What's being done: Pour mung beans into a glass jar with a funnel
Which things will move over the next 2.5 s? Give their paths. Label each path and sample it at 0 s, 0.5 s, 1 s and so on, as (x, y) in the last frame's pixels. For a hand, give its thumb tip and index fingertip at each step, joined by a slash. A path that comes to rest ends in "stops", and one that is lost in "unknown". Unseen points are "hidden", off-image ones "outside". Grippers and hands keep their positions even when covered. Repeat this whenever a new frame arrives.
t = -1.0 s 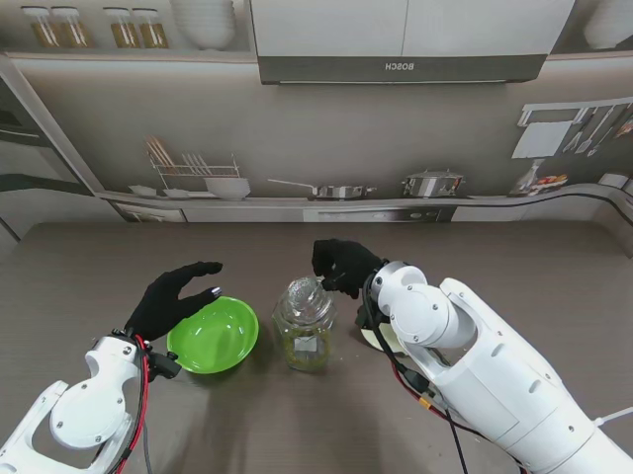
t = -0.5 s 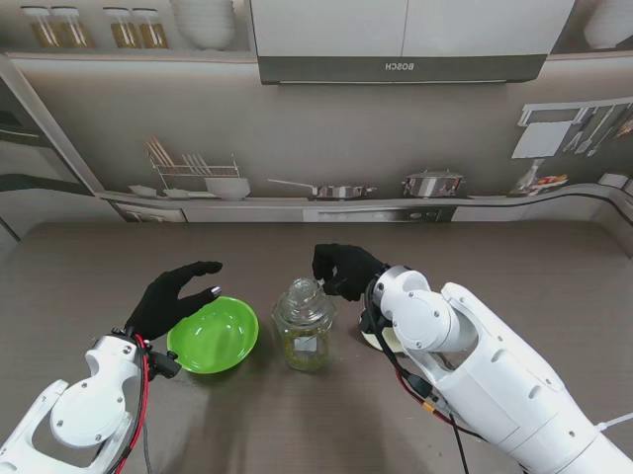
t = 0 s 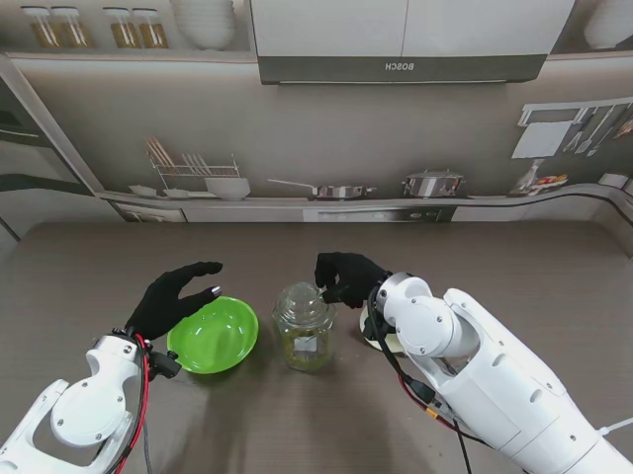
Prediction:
left hand: (220, 289)/(222, 266) (220, 290)/(222, 266) (224, 291)/(227, 266) (230, 293)/(233, 269) (236, 295)/(240, 271) (241, 297)/(245, 274)
right hand: (322, 295)/(319, 286) (321, 289)/(316, 272) (328, 274)/(326, 252) (340, 280)/(338, 256) (353, 291)/(351, 266) (363, 300)/(361, 275)

